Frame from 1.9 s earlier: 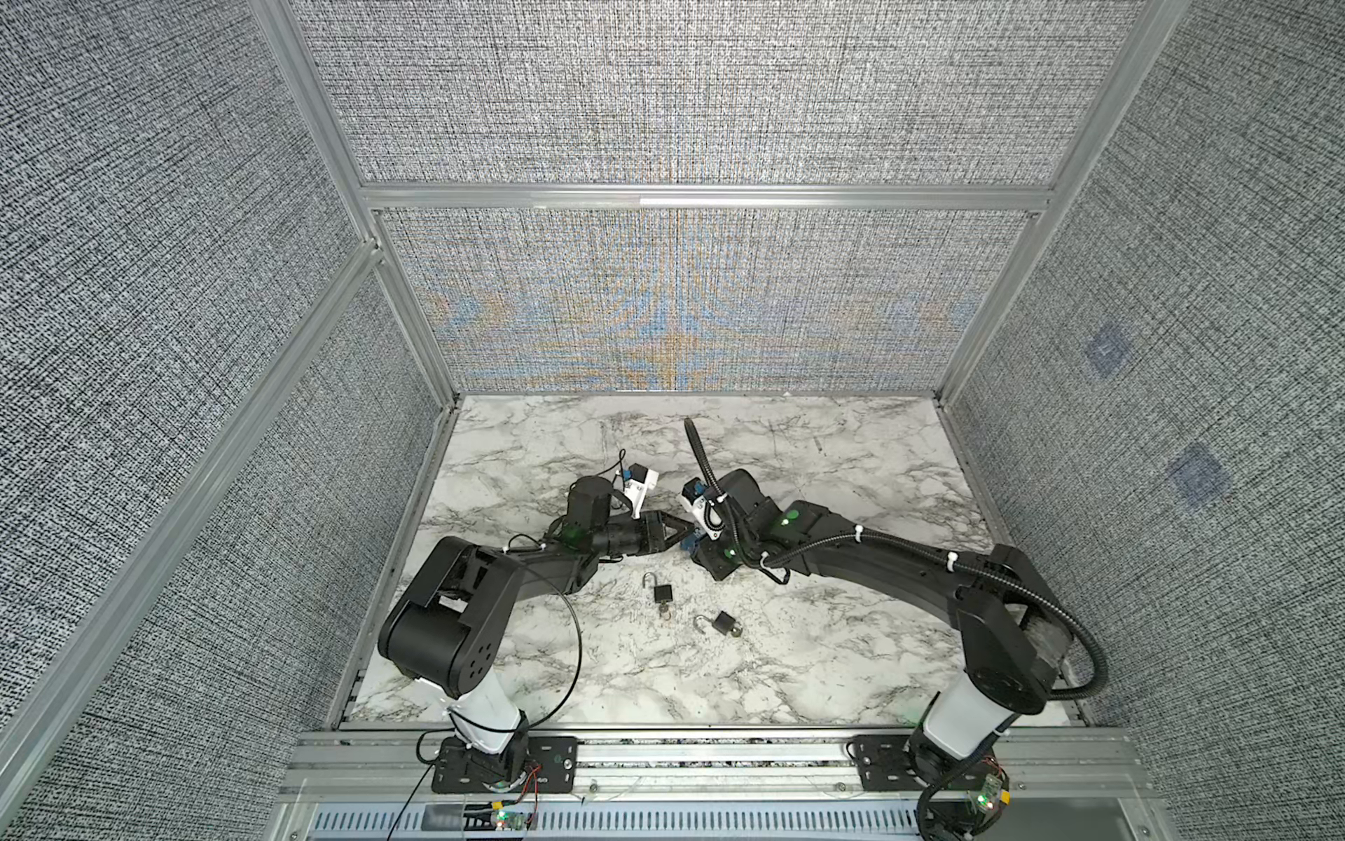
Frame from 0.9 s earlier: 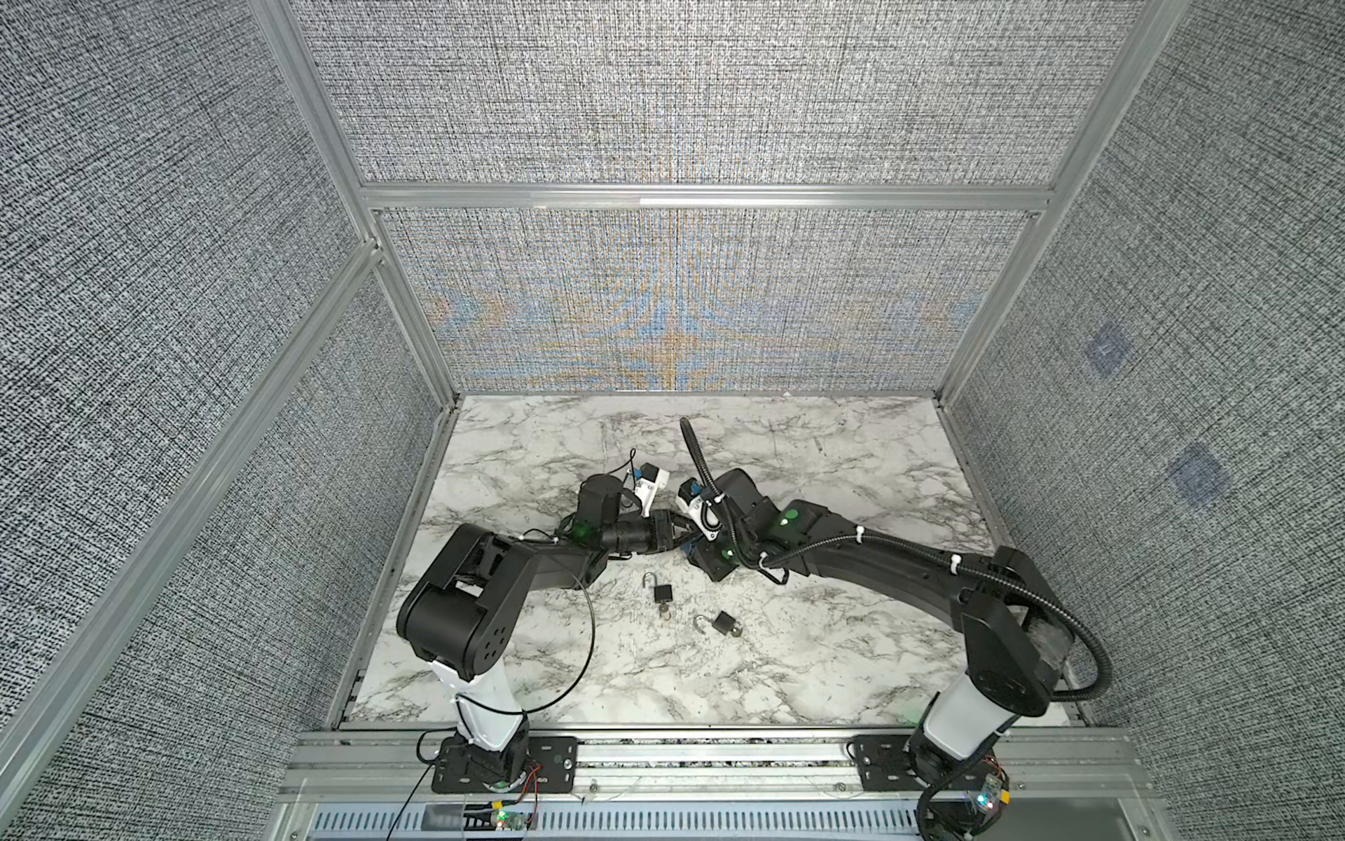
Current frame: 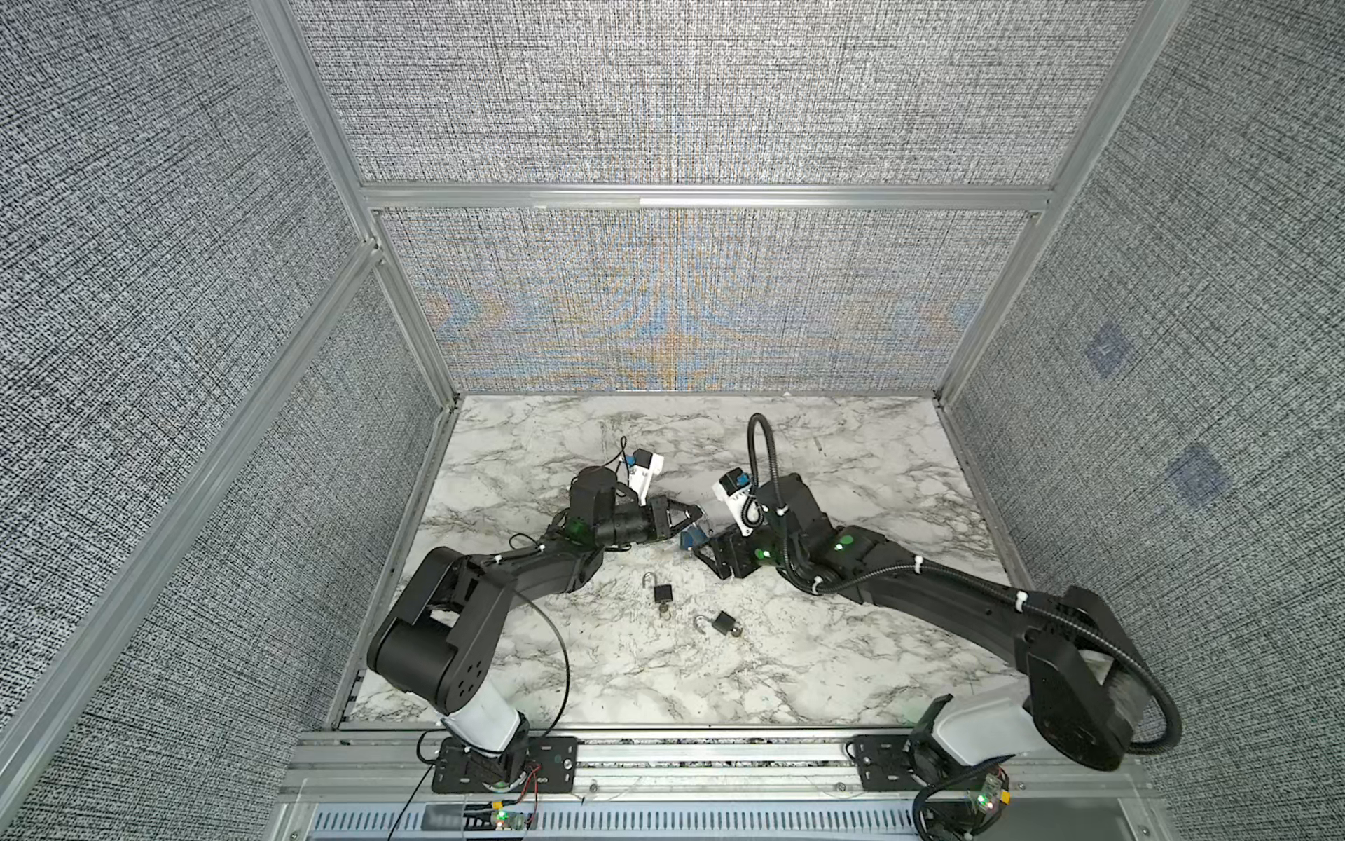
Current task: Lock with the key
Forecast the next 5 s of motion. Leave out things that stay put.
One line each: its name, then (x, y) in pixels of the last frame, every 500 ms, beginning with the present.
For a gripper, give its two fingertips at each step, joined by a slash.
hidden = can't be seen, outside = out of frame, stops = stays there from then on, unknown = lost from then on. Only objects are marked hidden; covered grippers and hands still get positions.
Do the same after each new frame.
robot's left gripper: (699, 513)/(700, 513) (695, 497)/(696, 497) (697, 498)/(697, 498) (696, 499)/(696, 498) (696, 497)/(696, 497) (696, 495)/(697, 495) (681, 482)/(691, 478) (673, 485)/(686, 486) (701, 508)/(709, 513) (705, 516)/(712, 521) (705, 518)/(711, 523)
robot's right gripper: (695, 551)/(725, 534) (707, 546)/(731, 531) (698, 531)/(714, 520) (693, 524)/(705, 515) (691, 524)/(701, 516) (693, 522)/(694, 522) (710, 520)/(712, 518) (712, 548)/(713, 546) stops

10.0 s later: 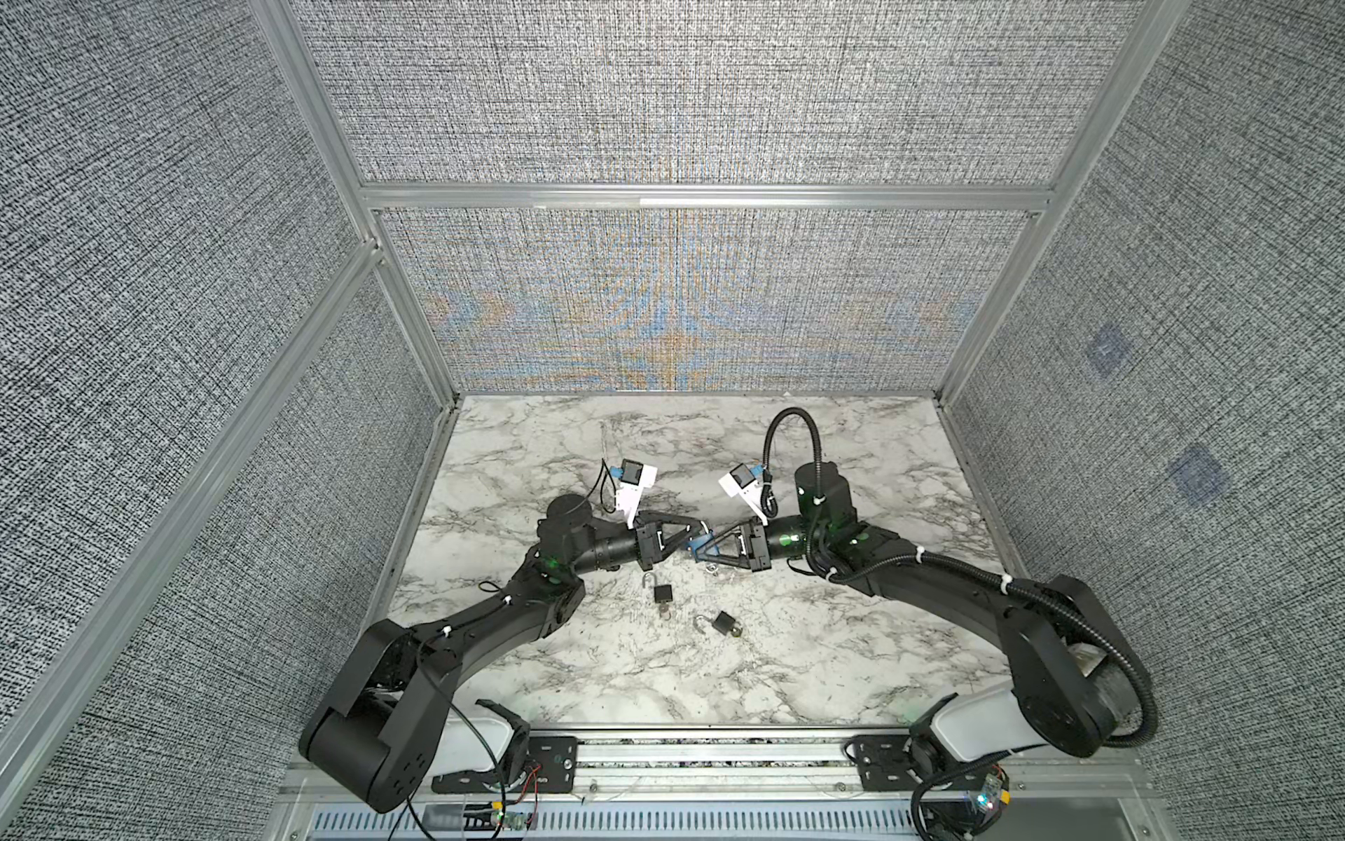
blue padlock: (702, 540) (696, 538) (694, 521) (693, 515) (692, 513) (681, 505) (669, 503) (682, 520) (722, 544) (775, 560) (806, 574)
small silver key: hidden (706, 555) (704, 538) (702, 534) (700, 530) (693, 524) (705, 509) (747, 508) (803, 519) (847, 539) (857, 552)
robot's left gripper: (701, 527)/(701, 528) (692, 518)/(693, 518) (685, 497)/(686, 497) (686, 497)/(686, 497) (683, 492)/(683, 492) (670, 483)/(670, 483) (656, 472)/(657, 472) (666, 501)/(667, 501) (721, 521)/(722, 521) (778, 541)/(779, 541) (812, 553)/(813, 553)
robot's right gripper: (697, 550)/(698, 549) (707, 535)/(710, 533) (704, 537)/(705, 534) (698, 534)/(699, 533) (697, 533)/(697, 533) (696, 531)/(696, 531) (700, 528)/(700, 528) (751, 514)/(751, 514) (807, 526)/(808, 526) (851, 550)/(852, 550) (858, 563)/(858, 563)

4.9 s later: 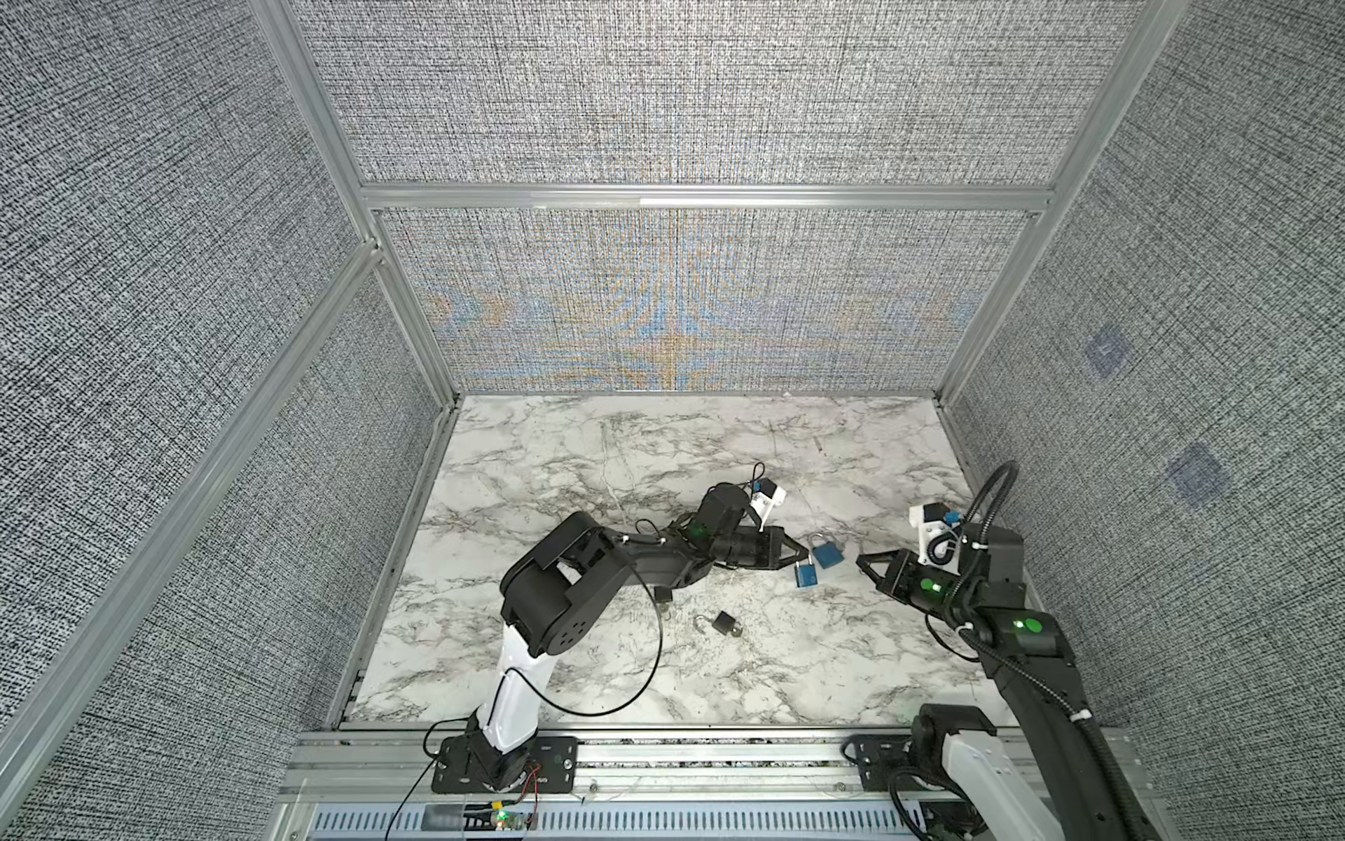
robot's left gripper: (807, 554)/(808, 554) (815, 568)/(816, 568) (817, 570)/(818, 570) (807, 583)/(812, 582) (796, 575)/(805, 574) (775, 539)/(784, 539) (738, 511)/(745, 511) (739, 507)/(745, 507) (733, 510)/(740, 511) (679, 527)/(685, 525) (654, 533)/(659, 531)
robot's right gripper: (859, 560)/(859, 560) (855, 566)/(855, 566) (850, 567)/(850, 567) (847, 560)/(848, 560) (846, 562)/(847, 562) (831, 580)/(831, 580) (823, 590)/(823, 590) (820, 592)/(823, 592) (818, 585)/(827, 587) (773, 577)/(785, 574) (722, 616)/(739, 606)

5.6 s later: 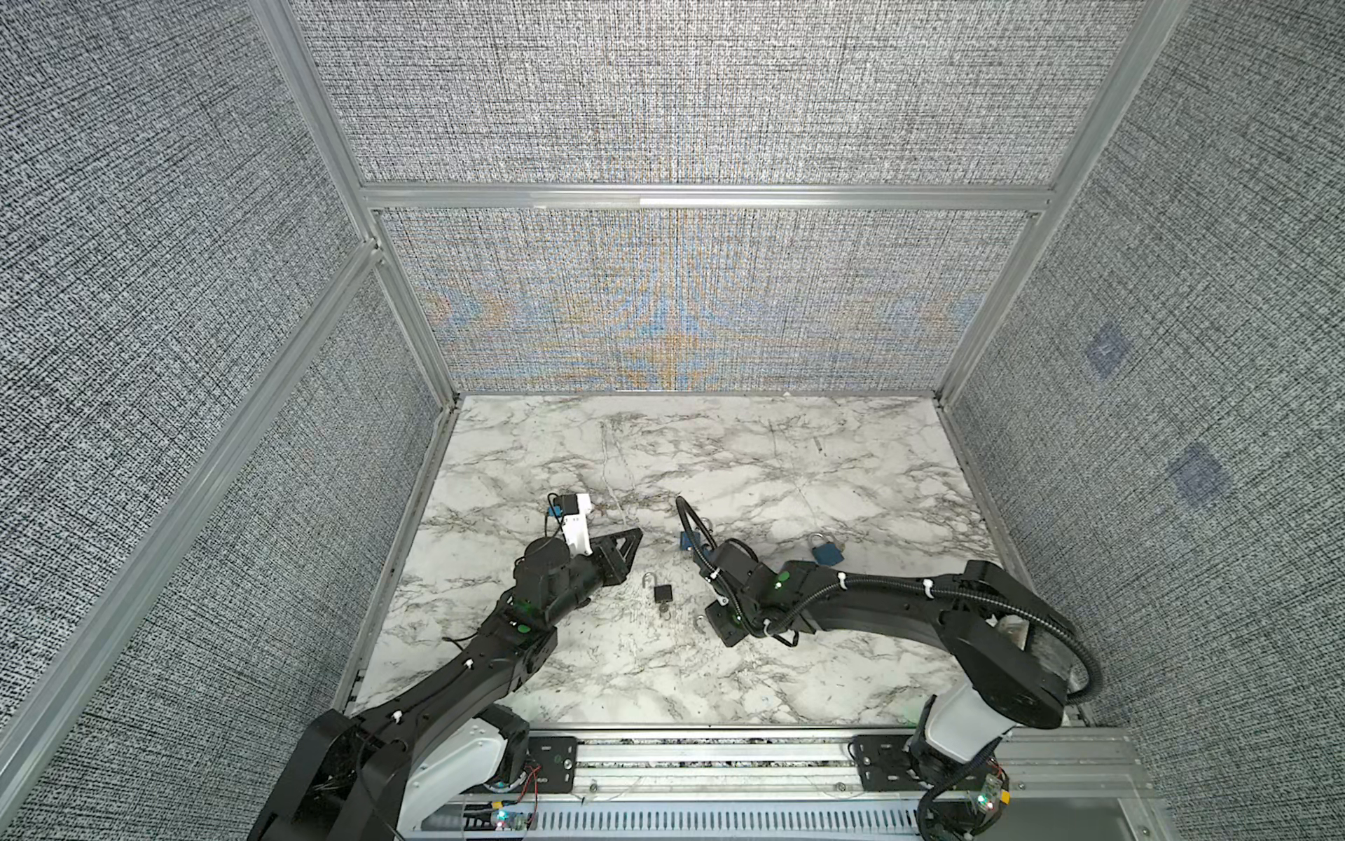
black padlock with key: (723, 622) (723, 622) hidden (723, 622) (719, 622) (717, 617) (715, 609) (712, 591) (709, 580) stops
robot's left gripper: (633, 534)/(641, 532) (635, 536)/(642, 534) (636, 535)/(643, 533) (636, 534)/(643, 532) (636, 531)/(643, 529) (638, 534)/(645, 533) (659, 558)/(667, 557) (678, 571)/(687, 570) (686, 565)/(694, 565) (698, 564)/(698, 564) (697, 557)/(698, 557)
robot's right gripper: (712, 623)/(729, 611) (717, 631)/(733, 618) (712, 629)/(728, 615) (720, 634)/(737, 620) (715, 630)/(730, 619) (716, 629)/(728, 620) (717, 616)/(728, 608) (711, 587)/(723, 580) (710, 583)/(722, 576) (711, 581)/(723, 575) (714, 579)/(740, 567)

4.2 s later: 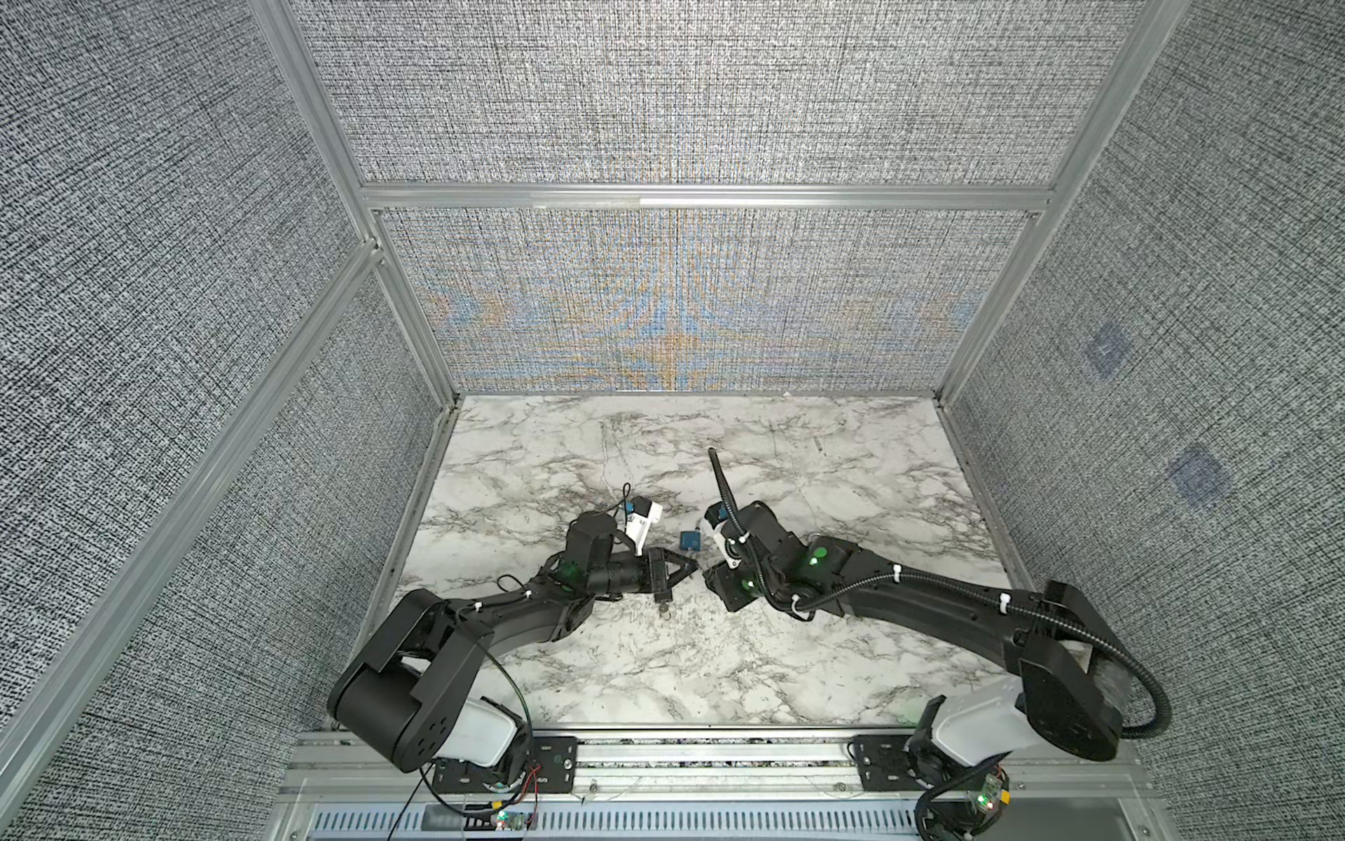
black padlock with key: (708, 578) (707, 574) (705, 558) (708, 538) (710, 534) (713, 534) (717, 534) (721, 534) (720, 542) stops
robot's left gripper: (690, 567)/(697, 566) (700, 562)/(701, 562) (695, 543)/(696, 543) (699, 524)/(700, 524) (702, 520)/(702, 520) (701, 519)/(702, 519) (693, 517)/(701, 517) (681, 507)/(696, 511) (694, 523)/(708, 530) (693, 518)/(707, 526) (704, 521)/(711, 526)
robot's right gripper: (710, 582)/(723, 575) (712, 581)/(725, 574) (721, 576)/(746, 566) (714, 558)/(734, 548) (707, 543)/(722, 535) (707, 536)/(714, 533) (714, 531)/(717, 530) (722, 543)/(724, 542) (720, 554)/(721, 553) stops

